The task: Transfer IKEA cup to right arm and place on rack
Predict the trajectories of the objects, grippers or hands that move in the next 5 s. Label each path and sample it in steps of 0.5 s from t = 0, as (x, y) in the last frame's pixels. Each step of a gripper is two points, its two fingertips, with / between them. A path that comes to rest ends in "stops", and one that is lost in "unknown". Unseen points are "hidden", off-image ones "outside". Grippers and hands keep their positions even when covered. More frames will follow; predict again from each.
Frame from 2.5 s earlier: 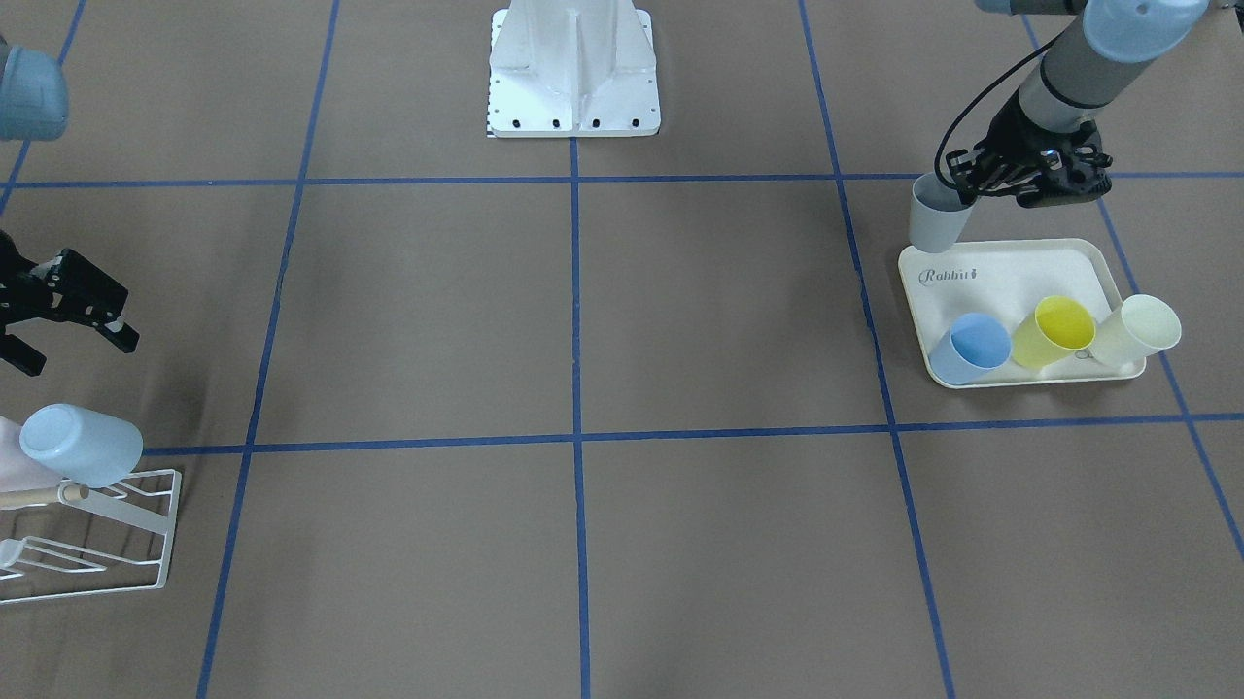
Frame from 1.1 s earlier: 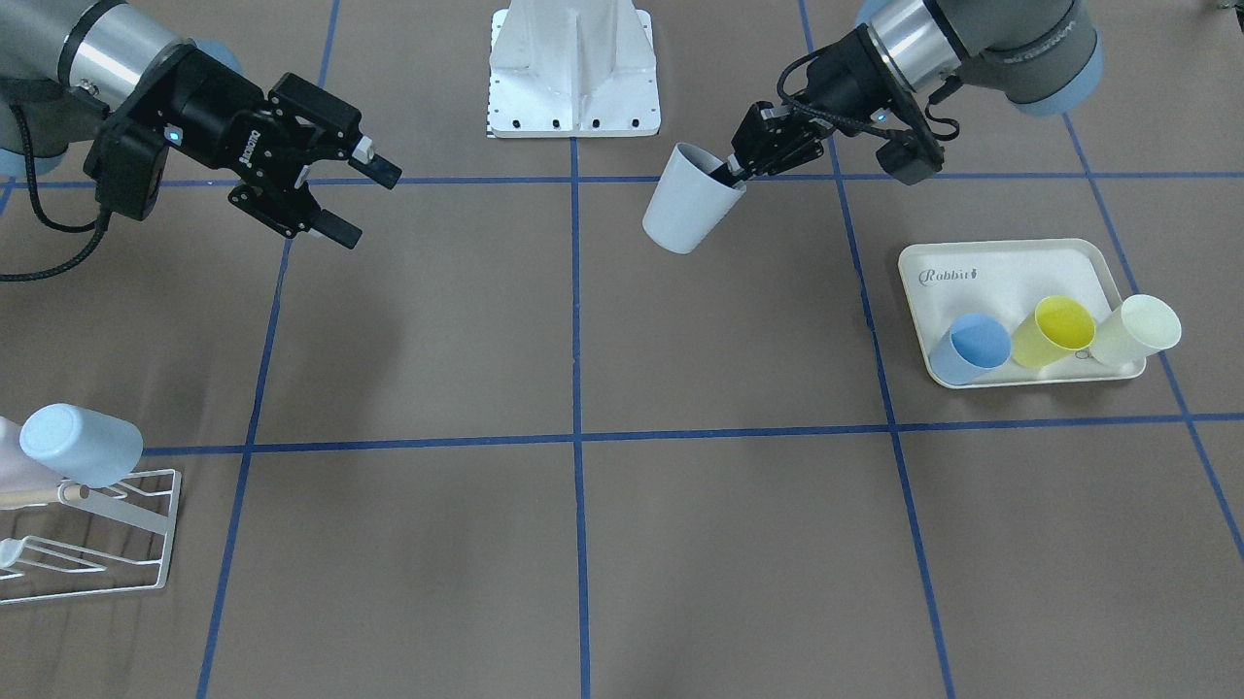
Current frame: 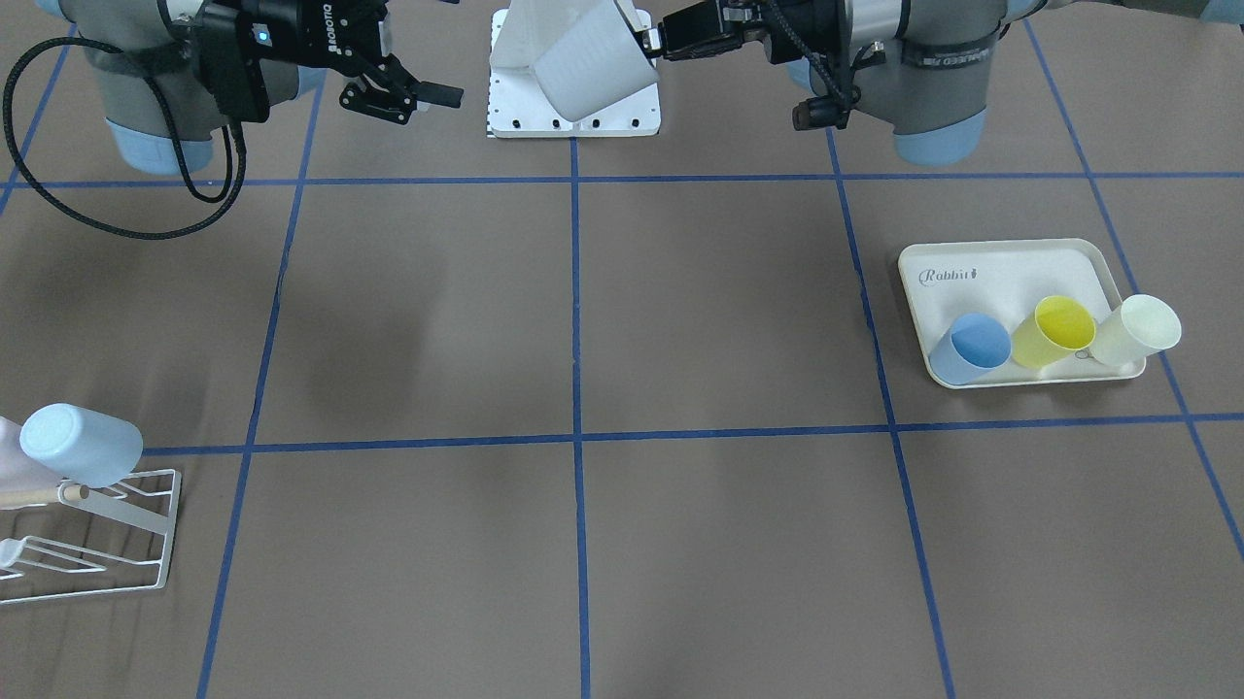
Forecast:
grey cup: (593, 64) (576, 42) (560, 20) (546, 2) (546, 1) (546, 0) (495, 62) (449, 117) hidden hidden hidden
robot's left gripper: (614, 47)/(614, 47) outside outside outside outside outside (633, 34)/(655, 17) (708, 152)/(708, 130) (858, 254)/(833, 240) (1056, 292)/(1018, 282) (1178, 298)/(1120, 293)
robot's right gripper: (466, 1)/(466, 97) outside/(505, 68) outside/(523, 56) outside/(526, 49) outside/(531, 42) outside/(531, 40) outside/(515, 61) (407, 129)/(397, 187) (223, 251)/(194, 292) outside outside

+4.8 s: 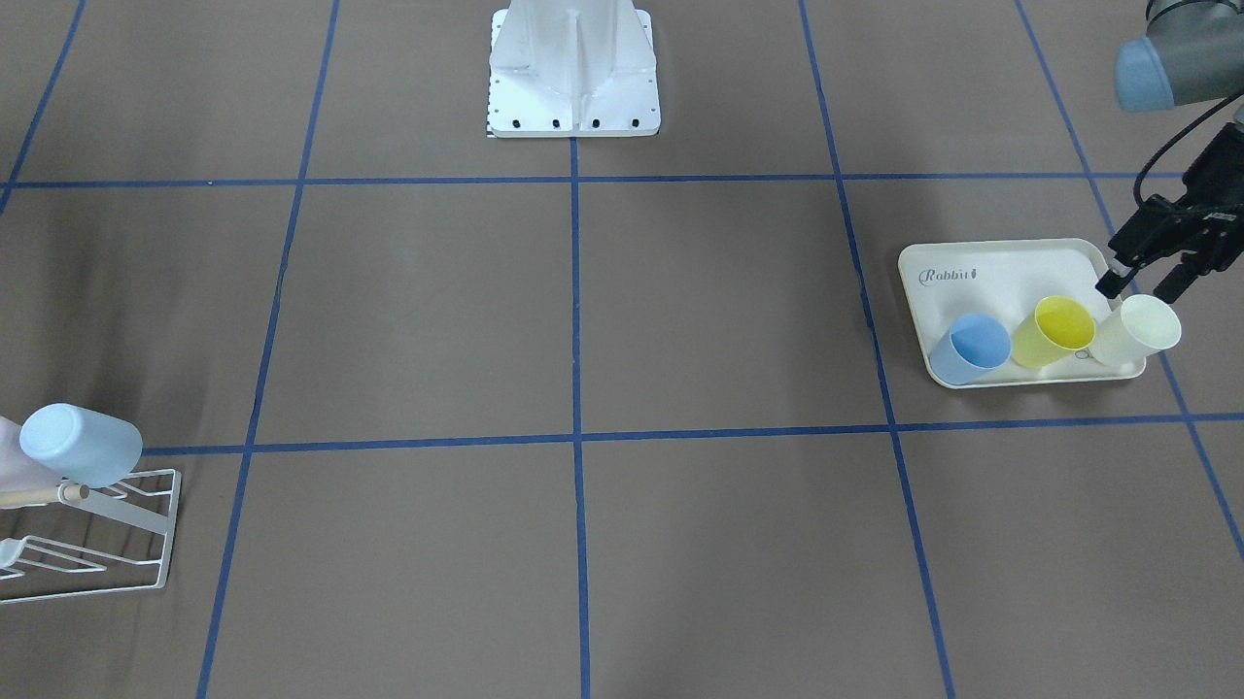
robot's left gripper: (1156, 300)/(1102, 295) (1185, 297)/(1126, 293) (1185, 297)/(1126, 294) (1183, 296)/(1125, 292) (1183, 295)/(1125, 292) (1183, 295)/(1125, 293) (1196, 298)/(1137, 299) (1222, 305)/(1160, 313) (1225, 308)/(1159, 316) (1202, 316)/(1149, 322) (1141, 308)/(1136, 308)

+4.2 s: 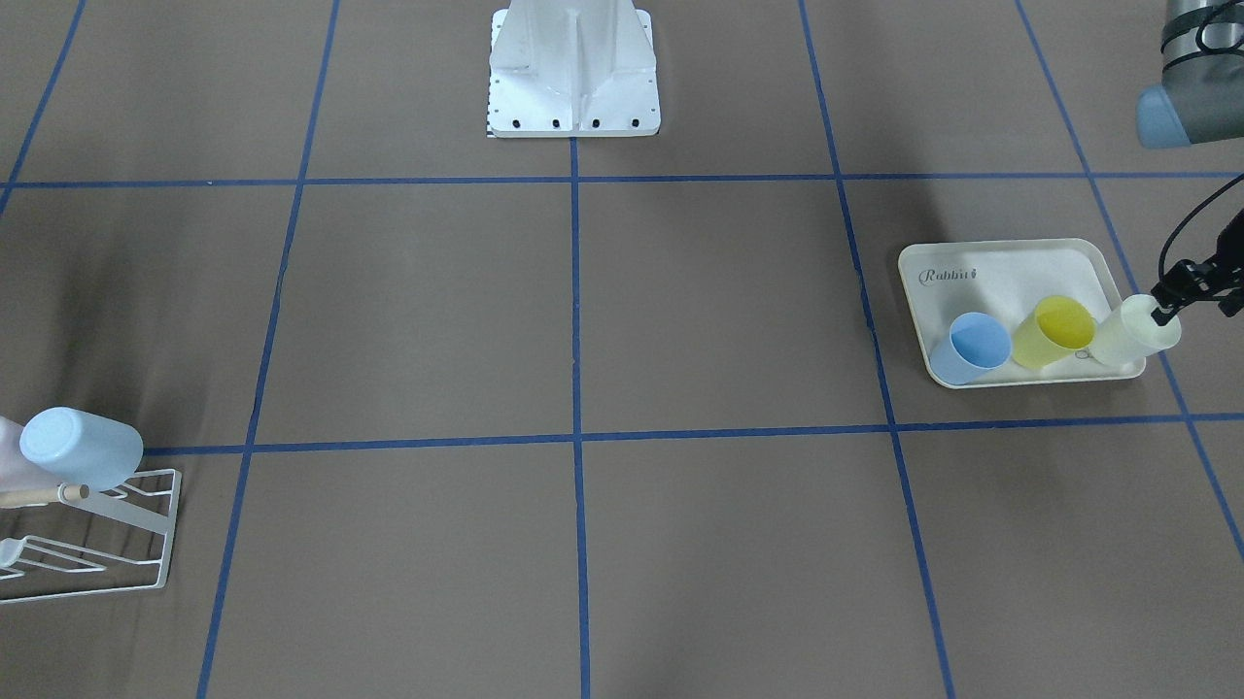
cream white cup: (1135, 330) (1130, 320) (1125, 310) (1147, 291) (1117, 259) (956, 206) (800, 153) (736, 100) (675, 52) (620, 14) (598, 0)
robot's left gripper: (1221, 314)/(1158, 322) (1166, 314)/(1137, 317) (1168, 304)/(1166, 304) (1209, 293)/(1207, 293) (1161, 254)/(1160, 254) (985, 214)/(984, 213) (829, 162)/(828, 161) (739, 101)/(739, 100) (679, 36)/(679, 35) outside outside
robot's right gripper: outside outside outside (30, 404)/outside (214, 341)/(138, 357) (417, 216)/(358, 257) (506, 81)/(472, 153) (544, 2)/(525, 89) outside/(544, 51) outside/(551, 40) outside/(553, 27)

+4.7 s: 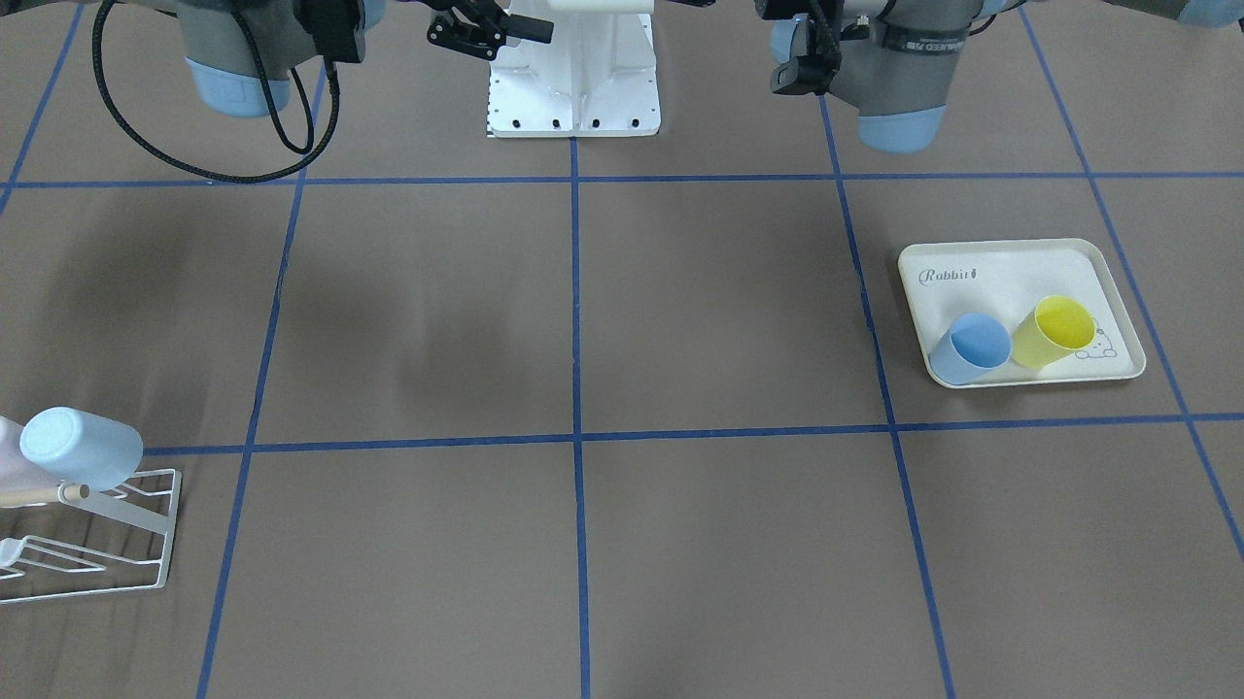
cream white cup: (601, 0) (596, 0) (592, 0) (588, 0) (575, 10) (543, 48) (427, 202) (311, 356) (139, 467) (0, 553) (0, 560)
robot's left gripper: outside outside outside outside outside (721, 95)/(733, 53) (892, 231)/(876, 206) (1041, 292)/(1004, 284) (1116, 299)/(1069, 298) (1131, 298)/(1080, 301) (1132, 298)/(1078, 299)
robot's right gripper: outside/(552, 35) outside/(553, 26) outside/(557, 22) outside/(560, 13) outside/(555, 13) (533, 14)/(527, 85) (442, 189)/(412, 240) (318, 329)/(263, 358) (108, 452)/(22, 468) outside outside

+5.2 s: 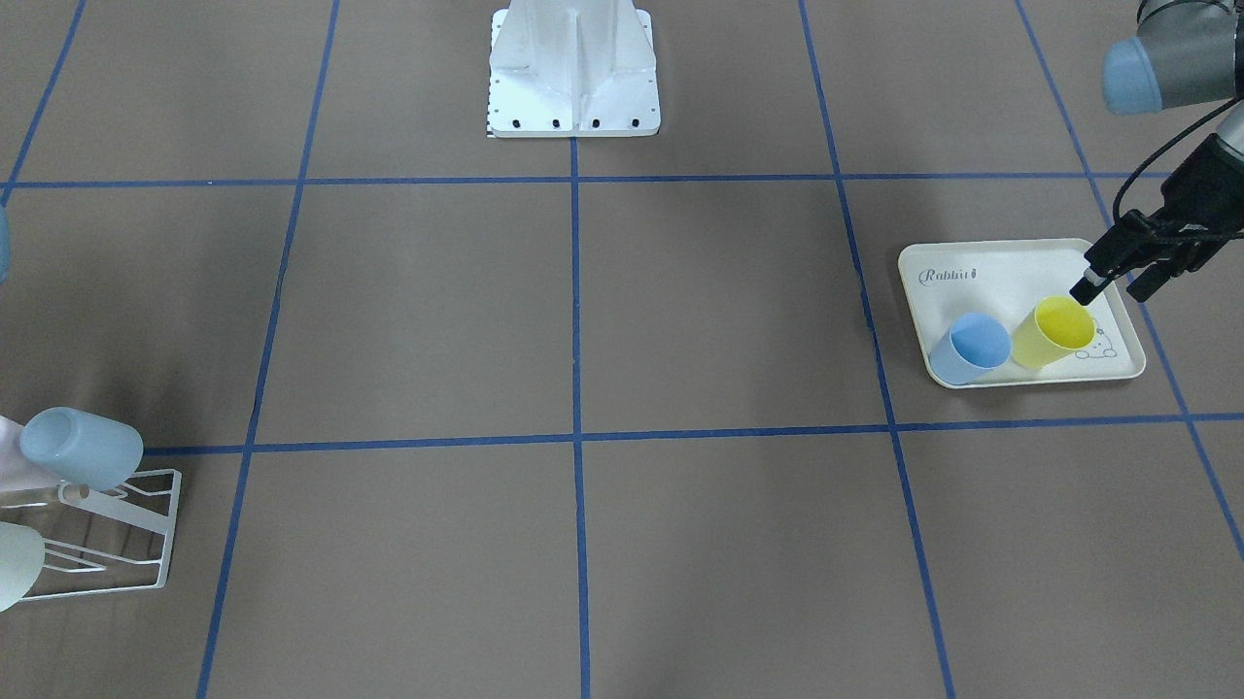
cream white cup: (0, 563) (15, 563) (30, 563) (45, 563) stops
yellow cup: (1052, 332) (1052, 332) (1052, 332) (1052, 332) (1052, 332) (1050, 330) (1044, 321) (1038, 311) (1062, 312) (1063, 304) (973, 265)
robot's left gripper: (1132, 298)/(1078, 300) (1132, 299)/(1078, 302) (1140, 309)/(1084, 319) (1136, 310)/(1074, 322) (1150, 301)/(1085, 312) (1140, 312)/(1076, 322) (1119, 317)/(1065, 325) (1063, 308)/(1060, 308) (1123, 305)/(1121, 305) (1090, 299)/(1089, 299) (974, 255)/(973, 255)
robot's right gripper: outside (11, 538)/outside (51, 528)/outside (55, 530)/outside (58, 505)/outside (69, 456)/outside (77, 446)/outside (88, 445)/outside (109, 440)/(1, 459) (260, 351)/(167, 368) (444, 199)/(378, 241)

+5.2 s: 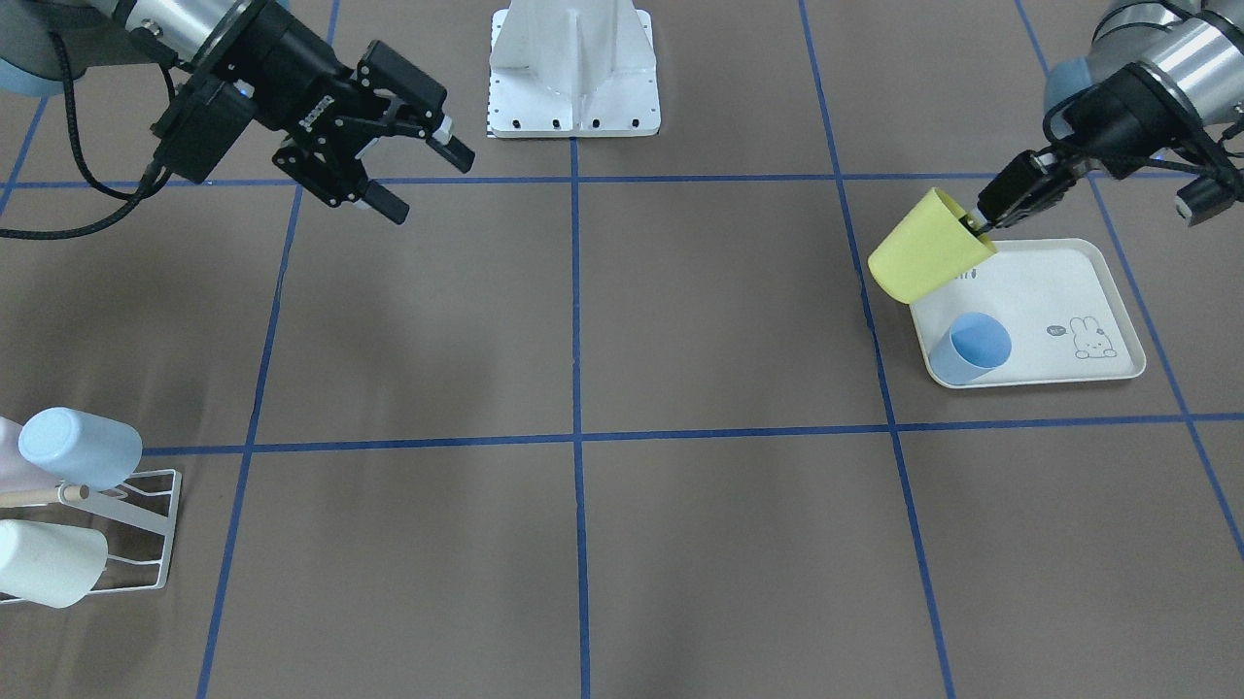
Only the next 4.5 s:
yellow cup: (929, 247) (757, 102) (710, 60) (681, 33) (653, 7) hidden hidden hidden (612, 9) (490, 142)
robot's left gripper: (900, 222)/(900, 222) (759, 114)/(759, 113) (676, 24)/(677, 23) outside outside outside outside outside (718, 50)/(758, 21) (826, 187)/(823, 158)
robot's right gripper: (498, 126)/(444, 183) (545, 16)/(511, 99) outside/(570, 33) outside/(597, 3) outside outside outside outside outside/(578, 19) (482, 98)/(455, 155)

